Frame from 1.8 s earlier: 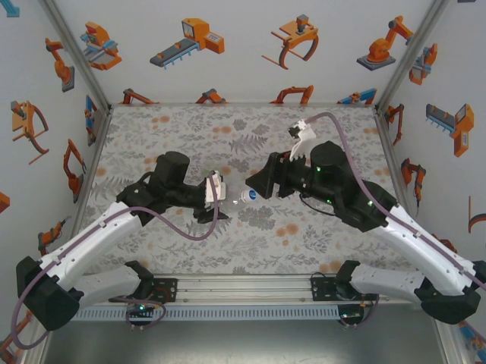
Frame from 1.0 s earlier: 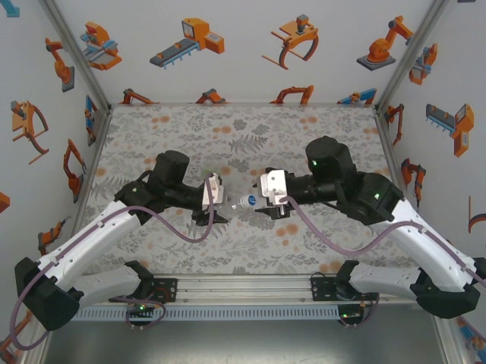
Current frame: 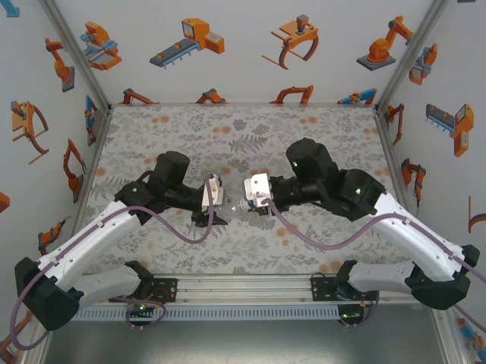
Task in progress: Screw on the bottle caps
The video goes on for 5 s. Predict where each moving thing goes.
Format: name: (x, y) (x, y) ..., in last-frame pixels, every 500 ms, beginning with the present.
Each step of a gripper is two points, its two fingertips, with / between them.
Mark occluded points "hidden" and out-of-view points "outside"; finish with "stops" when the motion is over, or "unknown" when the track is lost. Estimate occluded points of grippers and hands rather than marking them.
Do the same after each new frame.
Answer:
robot's right gripper: (242, 210)/(240, 198) (240, 194)/(245, 185) (248, 184)/(255, 188) (248, 181)/(258, 184) (251, 177)/(264, 173) (252, 185)/(261, 170) (249, 207)/(249, 185) (243, 209)/(241, 192) (242, 208)/(241, 196) (240, 199)/(243, 189) (247, 181)/(254, 185)

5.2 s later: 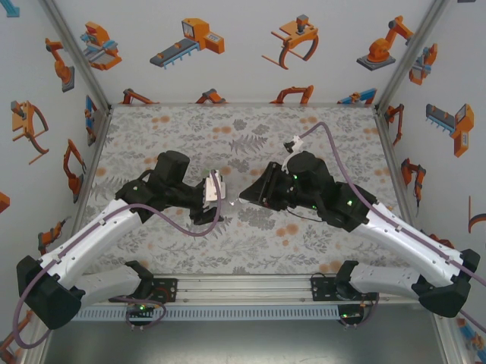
robot's right gripper: (248, 180)/(255, 184) (242, 175)/(252, 171) (244, 202)/(245, 183) (244, 211)/(242, 190) (242, 212)/(240, 195) (241, 209)/(240, 197) (241, 190)/(247, 184) (248, 180)/(255, 184) (245, 176)/(258, 173) (248, 210)/(249, 187) (245, 215)/(243, 196)

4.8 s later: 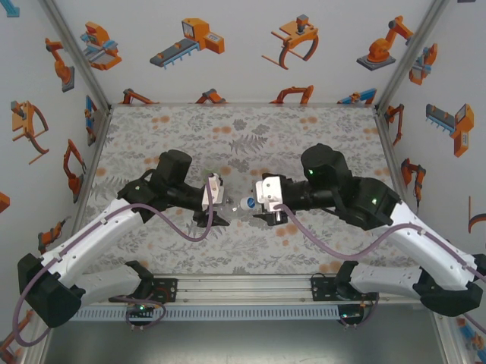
clear unlabeled bottle: (227, 205) (226, 206) (226, 206) (226, 206) (225, 205) (225, 203) (231, 195) (264, 171) (285, 154) (289, 150) (288, 149)
white and blue bottle cap: (248, 203) (248, 204) (247, 205) (247, 204) (246, 203) (245, 200) (244, 195) hidden (292, 136) stops
robot's left gripper: (237, 202)/(234, 220) (237, 203)/(234, 221) (237, 203)/(234, 221) (236, 203)/(233, 221) (235, 203)/(232, 221) (232, 201)/(231, 218) (234, 186)/(233, 219) (215, 158)/(228, 185) (203, 149)/(222, 168) stops
robot's right gripper: (247, 215)/(245, 193) (243, 212)/(241, 198) (242, 213)/(239, 198) (239, 205)/(240, 194) (238, 195)/(242, 187) (243, 183)/(250, 182) (243, 177)/(251, 177) (274, 142)/(283, 141) (284, 122)/(293, 120) stops

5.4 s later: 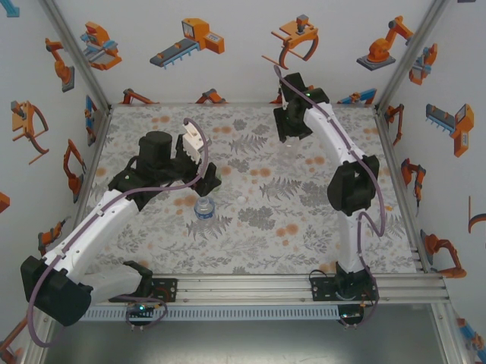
bottle with blue label: (205, 212) (205, 212) (205, 212) (204, 212) (199, 213) (202, 207) (210, 196) (234, 178) (240, 174) (233, 176) (226, 174)
robot's left gripper: (206, 151)/(224, 170) (193, 142)/(214, 159) (184, 137)/(206, 152) (183, 137)/(205, 151) (184, 138)/(206, 152) (185, 138)/(207, 153) (187, 137)/(208, 154) (196, 139)/(212, 161) (220, 158)/(221, 185) (229, 170)/(224, 198) (229, 170)/(225, 193)
robot's right gripper: (282, 129)/(296, 127) (282, 124)/(299, 122) (242, 168)/(255, 160) (205, 207)/(215, 190) (188, 215)/(198, 195) (187, 207)/(194, 193) (194, 196)/(203, 182) (227, 174)/(240, 162) (231, 162)/(242, 147) (222, 174)/(227, 156) (219, 169)/(223, 151)

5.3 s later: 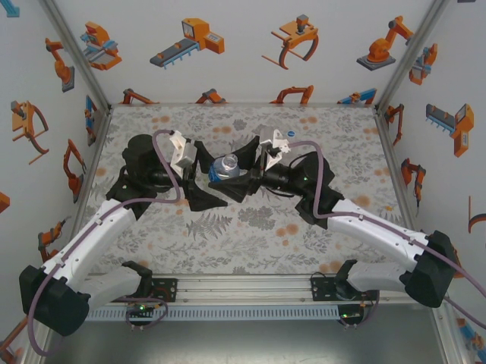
bottle with blue label: (222, 174) (221, 174) (223, 173) (226, 171) (222, 168) (216, 166) (215, 165) (215, 163) (215, 162) (215, 159) (209, 153)
robot's left gripper: (229, 169)/(225, 194) (229, 171)/(225, 191) (229, 173)/(226, 191) (224, 167)/(223, 185) (221, 165)/(221, 183) (222, 166)/(221, 183) (223, 166)/(222, 183) (223, 161)/(222, 182) (223, 163)/(222, 181) (221, 161)/(221, 178) (215, 153)/(217, 169)
robot's right gripper: (217, 171)/(220, 152) (214, 172)/(219, 152) (215, 172)/(222, 152) (230, 172)/(241, 152) (224, 167)/(235, 146) (208, 166)/(218, 143) (205, 160)/(213, 144) (204, 154)/(215, 140) (205, 151)/(218, 139) (208, 155)/(226, 137) (241, 147)/(262, 132)

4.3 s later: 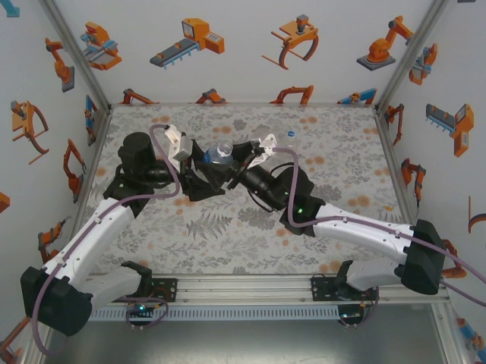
bottle with blue label: (216, 161) (212, 155) (205, 150) stops
white and blue bottle cap: (241, 199) (241, 199) (241, 199) (241, 199) (241, 199) (241, 199) (241, 199) hidden (241, 201) (245, 209) (249, 216)
robot's left gripper: (223, 163)/(222, 181) (218, 157)/(219, 174) (212, 151)/(215, 167) (209, 150)/(214, 165) stops
robot's right gripper: (206, 152)/(220, 139) (225, 155)/(245, 135) (252, 154)/(270, 149) (250, 180)/(264, 179) (236, 180)/(248, 179) (231, 183)/(242, 181) (232, 189)/(242, 186) (233, 191)/(242, 188) (234, 190)/(241, 189) (242, 197)/(247, 198) (255, 204)/(263, 208)

